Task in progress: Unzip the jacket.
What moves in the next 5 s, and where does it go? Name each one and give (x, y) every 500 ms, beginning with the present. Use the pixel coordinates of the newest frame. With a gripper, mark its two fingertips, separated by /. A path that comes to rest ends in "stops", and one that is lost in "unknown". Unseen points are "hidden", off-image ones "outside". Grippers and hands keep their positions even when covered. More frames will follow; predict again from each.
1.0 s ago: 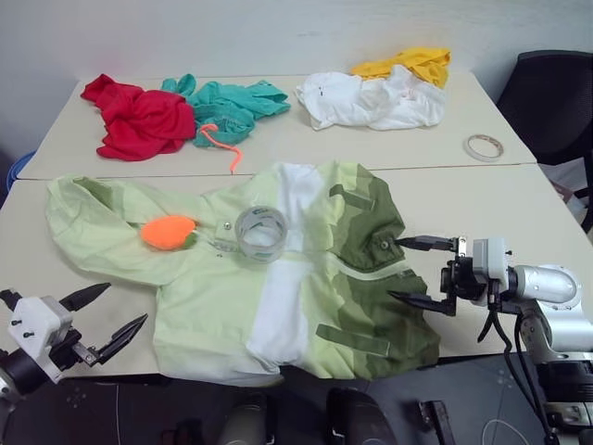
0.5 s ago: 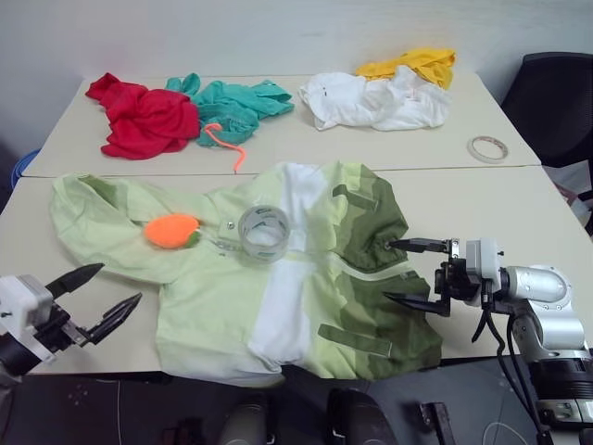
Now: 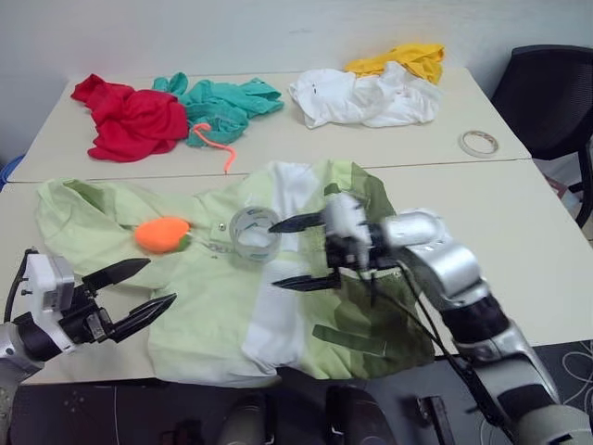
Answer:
clear packing tape roll: (256, 234) (261, 229) (305, 210) (512, 218) (523, 227) (527, 229) (530, 231) (537, 236) (533, 234) stops
orange plush zipper charm: (163, 235) (159, 234) (161, 233) (158, 235) (159, 234) (163, 233) (167, 231) (179, 217) (284, 247) (259, 254) (257, 250)
green and white hooded jacket: (254, 272) (252, 270) (254, 270) (251, 269) (252, 269) (255, 269) (258, 269) (263, 267) stops
left gripper: (151, 260)/(177, 295) (156, 265)/(183, 298) (196, 248)/(220, 284) (237, 241)/(256, 282) (179, 248)/(206, 285) (134, 241)/(164, 271) (141, 216)/(173, 240) (170, 212)/(183, 224) (273, 239)/(282, 258) (245, 233)/(255, 269) (233, 228)/(246, 266)
right gripper: (268, 230)/(271, 284) (255, 238)/(255, 265) (304, 210)/(301, 222) (505, 212)/(496, 220) (522, 169)/(490, 204) (399, 208)/(388, 250) (369, 219)/(357, 266) (372, 222)/(358, 270) (372, 225)/(356, 267) (298, 231)/(289, 272) (276, 236)/(268, 266)

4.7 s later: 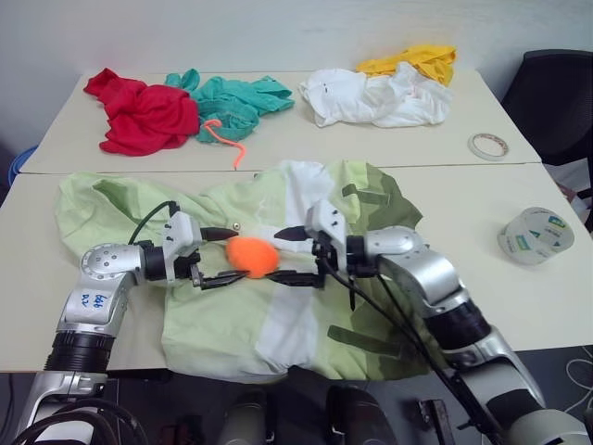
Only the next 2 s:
clear packing tape roll: (536, 235) (531, 233) (527, 231) (527, 228) (537, 222)
orange plush zipper charm: (252, 256) (260, 247) (292, 236) (423, 221) (529, 195)
left gripper: (239, 233)/(250, 273) (230, 225)/(243, 262) (221, 220)/(237, 253) (214, 226)/(231, 256) (199, 236)/(221, 261)
right gripper: (273, 235)/(263, 275) (278, 237)/(271, 260) (309, 235)/(302, 246) (439, 225)/(428, 232) (540, 200)/(529, 208)

